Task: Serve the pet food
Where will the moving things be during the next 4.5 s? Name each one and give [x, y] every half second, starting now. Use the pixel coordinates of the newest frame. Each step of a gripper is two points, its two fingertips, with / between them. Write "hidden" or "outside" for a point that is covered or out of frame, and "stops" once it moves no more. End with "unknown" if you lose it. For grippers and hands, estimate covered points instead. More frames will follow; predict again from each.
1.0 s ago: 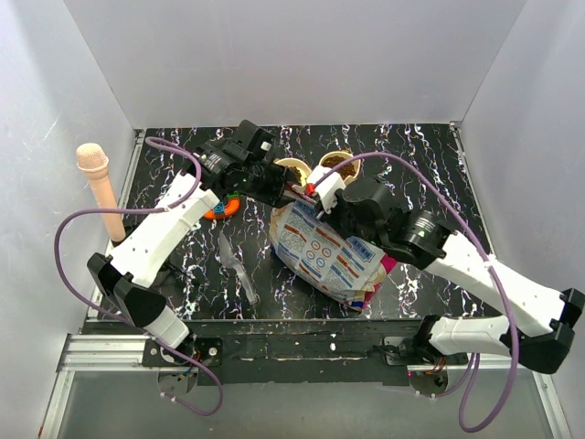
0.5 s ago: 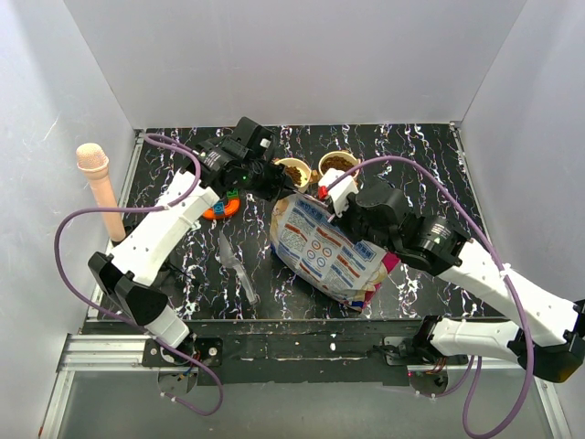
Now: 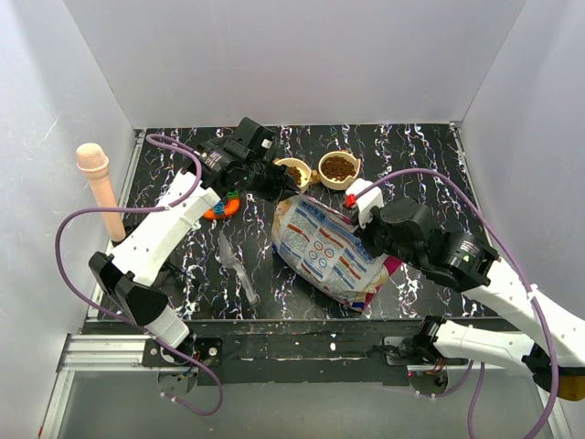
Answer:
robot's left gripper: [296, 191]/[296, 189] [300, 193]/[300, 191] [301, 192]/[301, 191] [300, 191]/[301, 190] [300, 191]/[300, 189] [298, 190]/[299, 189] [296, 190]/[297, 188] [293, 195]/[302, 174] [300, 156]/[313, 128] [255, 78]/[282, 58]
robot's right gripper: [356, 228]/[356, 228] [374, 238]/[374, 238] [386, 245]/[386, 245] [394, 258]/[394, 258] [397, 261]/[401, 257] [388, 251]/[388, 251] [380, 246]/[381, 245] [358, 245]/[380, 222] [364, 195]/[398, 180] [413, 152]/[457, 148]

